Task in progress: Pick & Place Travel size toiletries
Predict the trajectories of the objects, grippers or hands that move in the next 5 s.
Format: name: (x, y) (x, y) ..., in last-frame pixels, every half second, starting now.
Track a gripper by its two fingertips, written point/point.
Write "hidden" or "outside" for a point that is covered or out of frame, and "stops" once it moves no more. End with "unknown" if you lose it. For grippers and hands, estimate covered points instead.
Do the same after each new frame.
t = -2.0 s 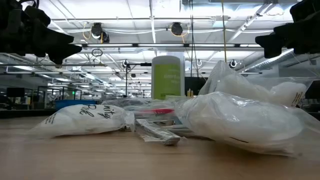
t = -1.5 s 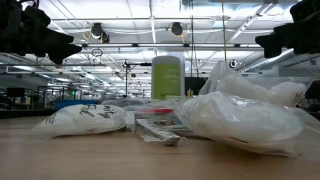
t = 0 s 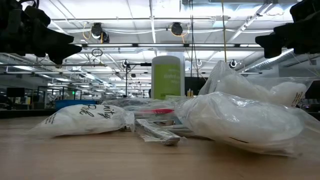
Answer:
robot's right gripper: (273, 47)/(256, 54) (273, 47)/(256, 54) (273, 47)/(256, 54) (273, 47)/(256, 54) (272, 19)/(254, 33) (273, 5)/(255, 22) (243, 23)/(239, 35) (204, 69)/(203, 72) (195, 98)/(191, 100) (199, 113)/(194, 113) (194, 109)/(192, 109)

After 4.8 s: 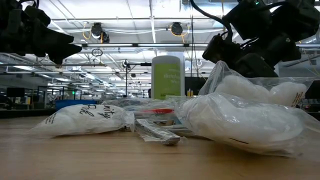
wrapped green toothbrush: (155, 102) (155, 102) (166, 70) (170, 31) (151, 17) (126, 15) (124, 9) (123, 4) (123, 8) (109, 28) (80, 65)
robot's left gripper: (82, 49)/(74, 41) (82, 49)/(74, 41) (82, 50)/(74, 41) (82, 44)/(75, 35) (82, 32)/(74, 22) (90, 34)/(88, 22) (109, 9)/outside (131, 0)/outside (132, 6)/(133, 1) (115, 18)/(115, 18) (82, 57)/(83, 57)
robot's right gripper: (197, 111)/(194, 111) (193, 100)/(192, 100) (200, 70)/(199, 71) (194, 23)/(193, 25) (168, 27)/(168, 28) (142, 26)/(143, 27) (140, 18)/(141, 19) (140, 15)/(140, 16) (139, 18)/(140, 18) (140, 34)/(145, 37) (150, 33)/(156, 38)

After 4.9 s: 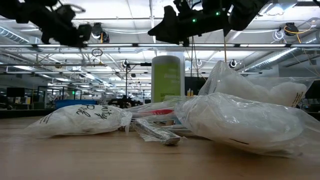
wrapped green toothbrush: (82, 59) (73, 91) hidden hidden hidden hidden hidden hidden hidden hidden hidden
wrapped blue toothbrush: (149, 107) (149, 107) (149, 107) (149, 107) (148, 107) (148, 107) (127, 94) (141, 50) (149, 10) (147, 3) (146, 6)
robot's left gripper: (84, 48)/(85, 48) (78, 81)/(80, 81) (76, 84)/(84, 83) (89, 71)/(101, 67) (117, 61)/(125, 50) (119, 53)/(128, 44) (119, 53)/(128, 44) (129, 37)/(132, 22) (131, 21)/(133, 4) (142, 10)/outside (142, 4)/outside
robot's right gripper: (148, 33)/(155, 38) (152, 34)/(158, 39) (153, 40)/(159, 44) (155, 51)/(158, 54) (155, 96)/(156, 97) (157, 114)/(159, 113) (154, 93)/(155, 93) (161, 54)/(162, 54) (163, 19)/(165, 19) (158, 15)/(160, 15) (158, 15)/(160, 16)

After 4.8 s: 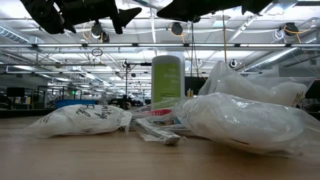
wrapped blue toothbrush: (146, 3) (146, 9) (131, 24) (93, 61) (79, 82) (79, 87) (81, 89) hidden hidden hidden hidden
robot's left gripper: (142, 8)/outside (141, 1)/(141, 0) (128, 8)/(128, 8) (93, 51)/(94, 51) (81, 68)/(82, 68) (78, 77)/(85, 75) (80, 75)/(95, 70) (78, 62)/(91, 55) (107, 50)/(113, 40) (127, 49)/(131, 40) (132, 59)/(136, 52)
robot's right gripper: (158, 14)/(160, 15) (158, 18)/(160, 19) (156, 24)/(163, 29) (167, 50)/(173, 52) (168, 52)/(174, 53) (168, 52)/(174, 53) (170, 55)/(176, 56) (170, 55)/(176, 56) (168, 77)/(167, 76) (188, 104)/(182, 100) (199, 111)/(192, 109)

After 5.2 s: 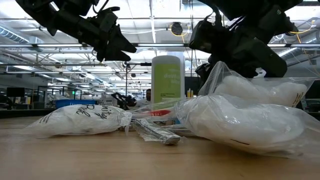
wrapped red toothbrush: (160, 112) (158, 55) hidden hidden hidden (143, 13) (102, 46) (93, 64) (85, 82) hidden hidden
robot's left gripper: (132, 59)/(137, 51) (137, 50)/(139, 40) (142, 18)/(142, 7) outside outside outside (102, 37)/(103, 36) (85, 74)/(86, 74) (80, 80)/(85, 79) (78, 79)/(92, 75) (111, 52)/(116, 43)
robot's right gripper: (197, 111)/(193, 110) (194, 62)/(193, 63) (189, 9)/(189, 9) (157, 5)/(159, 5) (156, 4)/(157, 4) (160, 17)/(163, 18) (195, 29)/(194, 33) (200, 45)/(200, 44) (200, 44)/(201, 43) (202, 44)/(202, 43) (178, 55)/(178, 59)

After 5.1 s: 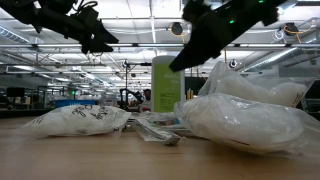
wrapped blue toothbrush: (155, 119) (155, 119) (154, 118) (151, 115) (146, 99) (170, 64) (184, 55) (179, 42) (170, 25) (165, 15) (167, 14)
white vanity pack bag: (74, 121) (74, 121) (74, 121) (70, 122) (60, 123) stops
robot's left gripper: (115, 50)/(119, 42) (117, 45)/(121, 40) (117, 45)/(121, 40) (117, 45)/(121, 40) (117, 44)/(122, 39) (118, 43)/(122, 38) (118, 43)/(122, 38) (121, 37)/(124, 30) (145, 11)/outside (169, 9)/outside (170, 7)/outside
robot's right gripper: (168, 69)/(170, 72) (155, 113)/(161, 108) (170, 120)/(175, 115) (176, 122)/(177, 121) (172, 103)/(173, 103) (188, 63)/(189, 63) (201, 67)/(203, 67) (185, 42)/(186, 43) (170, 22)/(170, 24) (166, 22)/(166, 24) (166, 21)/(166, 23)

